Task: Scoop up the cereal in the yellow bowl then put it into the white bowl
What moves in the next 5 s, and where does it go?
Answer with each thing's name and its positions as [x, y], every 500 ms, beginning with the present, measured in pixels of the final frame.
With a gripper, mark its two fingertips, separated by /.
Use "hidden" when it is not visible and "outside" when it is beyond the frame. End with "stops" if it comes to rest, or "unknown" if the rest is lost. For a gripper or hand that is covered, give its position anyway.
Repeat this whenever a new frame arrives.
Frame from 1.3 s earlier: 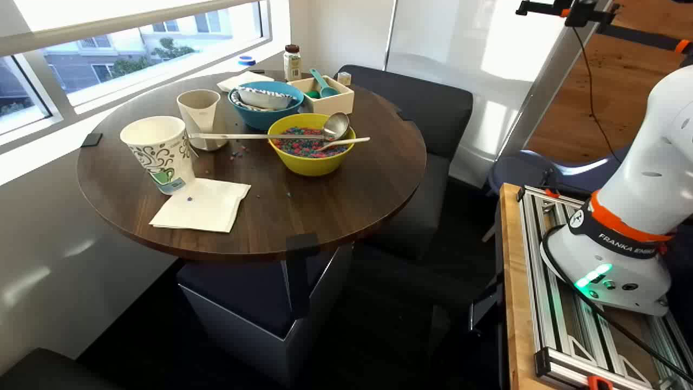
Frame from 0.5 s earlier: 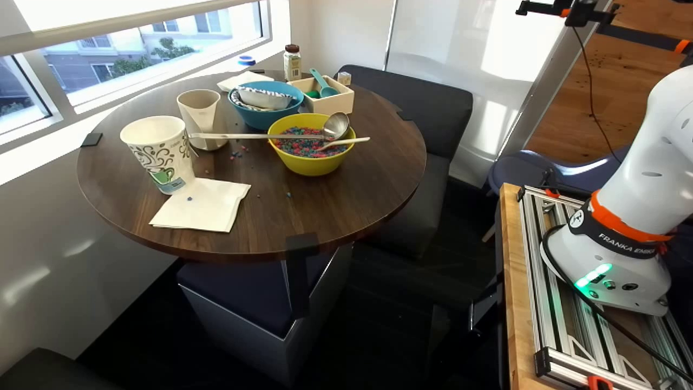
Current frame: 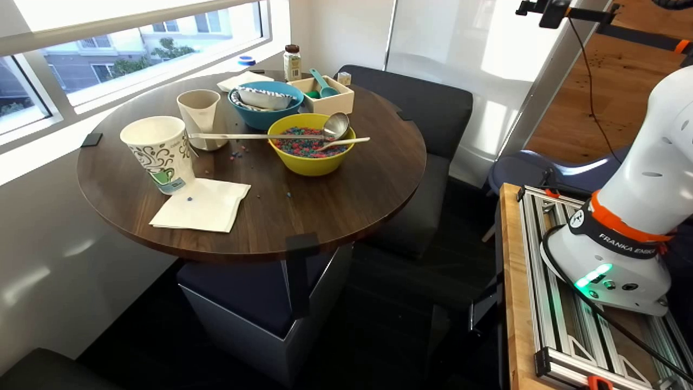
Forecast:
gripper: [539, 11]/[544, 28] [455, 52]/[449, 69] [408, 91]/[395, 110] [369, 112]/[351, 130] [359, 117]/[339, 136] [359, 119]/[341, 140] [351, 133]/[340, 145] [347, 135]/[336, 147] [343, 140]/[334, 149] [341, 145]/[334, 152] [337, 147]/[334, 150]

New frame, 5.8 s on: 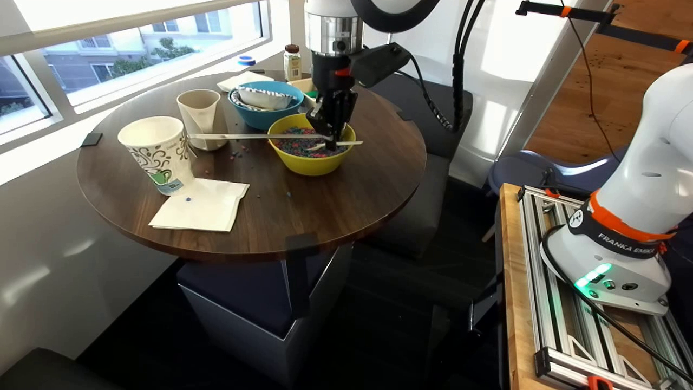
white plastic spoon: [330, 145] [336, 144] [340, 141] [338, 140] [333, 144] [328, 147] [322, 152] [318, 156] [317, 156] [321, 155] [326, 153]
gripper: [335, 146]/[332, 149] [342, 146]/[339, 149] [348, 142]/[345, 145] [346, 144]/[343, 146] [338, 149]/[334, 151] [334, 151]/[331, 153] [325, 155]/[322, 156] [322, 158]/[318, 161] [321, 157]/[318, 160] [322, 157]/[318, 160] [330, 154]/[327, 158]

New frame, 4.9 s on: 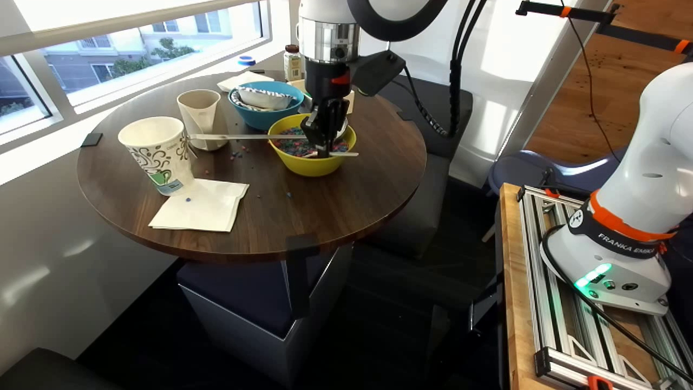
white plastic spoon: [324, 154] [331, 149] [332, 140] [325, 129] [321, 117] [315, 90] [304, 84] [292, 81] [280, 77] [281, 83] [281, 88]
gripper: [327, 155]/[324, 159] [335, 150]/[332, 154] [339, 142]/[336, 145] [331, 131]/[328, 134] [327, 120]/[323, 123] [325, 94]/[321, 96] [317, 77]/[313, 79] [301, 74]/[297, 76] [288, 79]/[284, 81] [287, 88]/[284, 91] [288, 91]/[286, 95]

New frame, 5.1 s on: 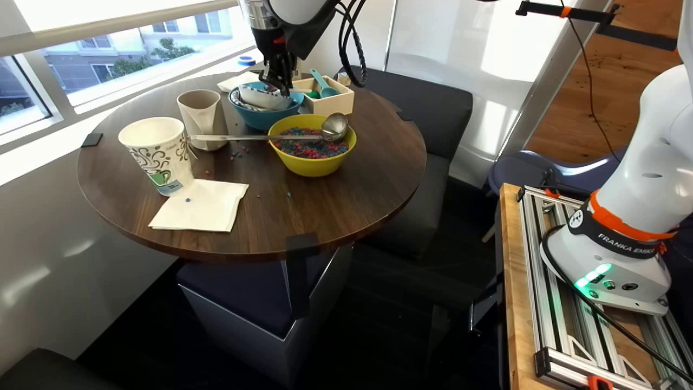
white plastic spoon: [281, 90] [291, 84] [286, 79] [280, 80] [277, 83] [277, 85] [290, 80] [321, 62] [336, 73] [348, 92] [360, 110]
gripper: [288, 90]/[286, 94] [293, 80]/[292, 85] [289, 74]/[288, 79] [284, 71]/[284, 77] [284, 65]/[285, 71] [283, 66]/[285, 72] [285, 71]/[287, 77] [324, 52]/[324, 58] [358, 77]/[356, 82] [365, 102]/[362, 105] [364, 113]/[360, 115]

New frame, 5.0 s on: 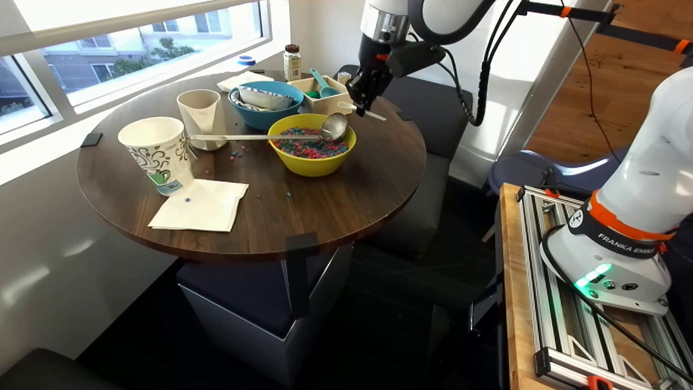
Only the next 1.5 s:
white plastic spoon: [360, 110] [363, 118] [367, 125] [370, 131]
gripper: [364, 113]/[360, 115] [369, 125]/[365, 126] [375, 126]/[364, 129] [396, 108]/[373, 119]

